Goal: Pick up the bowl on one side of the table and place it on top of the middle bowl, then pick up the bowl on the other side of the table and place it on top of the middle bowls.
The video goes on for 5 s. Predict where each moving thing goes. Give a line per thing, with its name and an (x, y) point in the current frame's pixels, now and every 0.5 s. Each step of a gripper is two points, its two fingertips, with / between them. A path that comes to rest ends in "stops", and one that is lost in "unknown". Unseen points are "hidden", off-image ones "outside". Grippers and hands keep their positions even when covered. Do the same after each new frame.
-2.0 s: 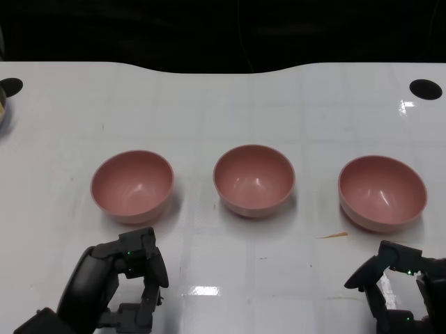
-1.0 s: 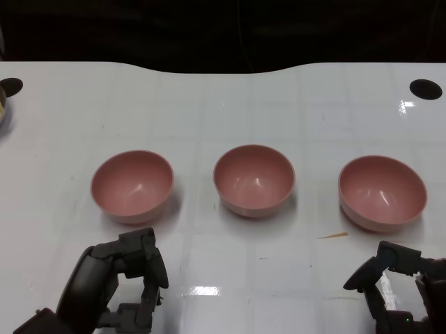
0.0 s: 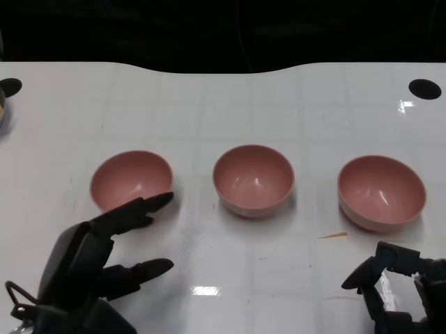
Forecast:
pink bowl: (132, 186) (132, 186) (132, 186) (132, 186) (129, 170) (177, 141) (215, 133) (237, 158) (249, 173) (248, 170) (245, 169)
pink bowl: (254, 181) (254, 181) (254, 181) (254, 181) (254, 181) (254, 181) (254, 181) (254, 181) (250, 177) (247, 177) (243, 179)
left gripper: (174, 264)/(174, 195) (148, 240)/(153, 166) (151, 233)/(153, 183) (150, 231)/(153, 207) (151, 207)/(155, 186) (194, 185)/(196, 165) (226, 181)/(229, 161) (240, 204)/(248, 182) (249, 221)/(281, 159) (252, 224)/(279, 144) (248, 234)/(271, 144)
right gripper: (364, 280)/(341, 287) (364, 280)/(341, 287) (362, 281)/(339, 287) (362, 282)/(339, 288) (362, 282)/(339, 287) (362, 281)/(339, 286) (361, 281)/(338, 286) (360, 282)/(336, 287) (357, 283)/(333, 288) stops

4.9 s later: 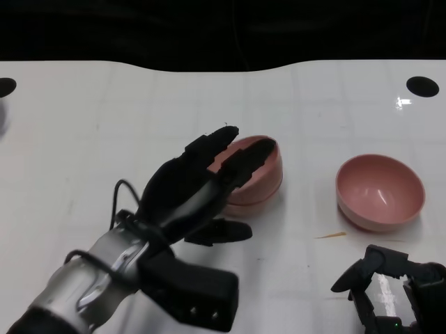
pink bowl: (383, 193) (383, 193) (383, 193) (383, 193) (383, 193) (383, 193) (383, 193) (383, 193) (383, 194) (379, 185) (356, 145)
left gripper: (252, 232)/(275, 142) (231, 241)/(252, 152) (186, 241)/(210, 199) (152, 252)/(177, 248) (147, 265)/(165, 275) (151, 268)/(164, 278) (152, 269)/(166, 279) (152, 270)/(166, 282) (152, 271)/(166, 284) (155, 271)/(169, 283) (158, 272)/(172, 285)
right gripper: (355, 285)/(331, 290) (354, 285)/(330, 290) (354, 285)/(330, 291) (355, 285)/(331, 291) (361, 281)/(338, 286) (355, 269)/(335, 239) (348, 249)/(333, 180) (357, 241)/(345, 167) (366, 243)/(357, 184) (357, 230)/(354, 201) (332, 193)/(329, 171)

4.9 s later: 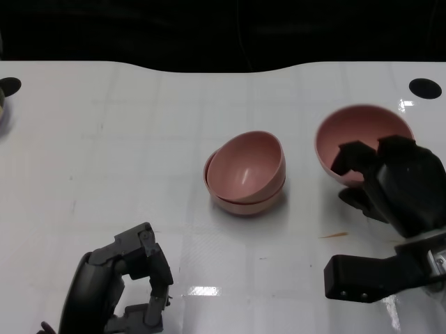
pink bowl: (245, 179) (245, 179) (245, 179) (245, 180) (245, 180) (245, 180) (245, 180) (247, 177) (250, 171) stops
pink bowl: (364, 146) (321, 142) (277, 138) (266, 148) (267, 156) (260, 159) (254, 163) (252, 162) (253, 158) stops
left gripper: (157, 271)/(171, 285) (158, 273)/(172, 287) (159, 274)/(173, 289) (161, 275)/(174, 290) (164, 276)/(177, 291) (166, 277)/(180, 291) (168, 277)/(183, 291) stops
right gripper: (339, 194)/(337, 172) (304, 191)/(300, 169) (269, 187)/(263, 166) (260, 193)/(242, 160) (259, 202)/(236, 144) (256, 208)/(233, 138) (254, 215)/(230, 144) (256, 226)/(233, 155) (258, 232)/(235, 160) (261, 230)/(239, 148) (291, 258)/(272, 187)

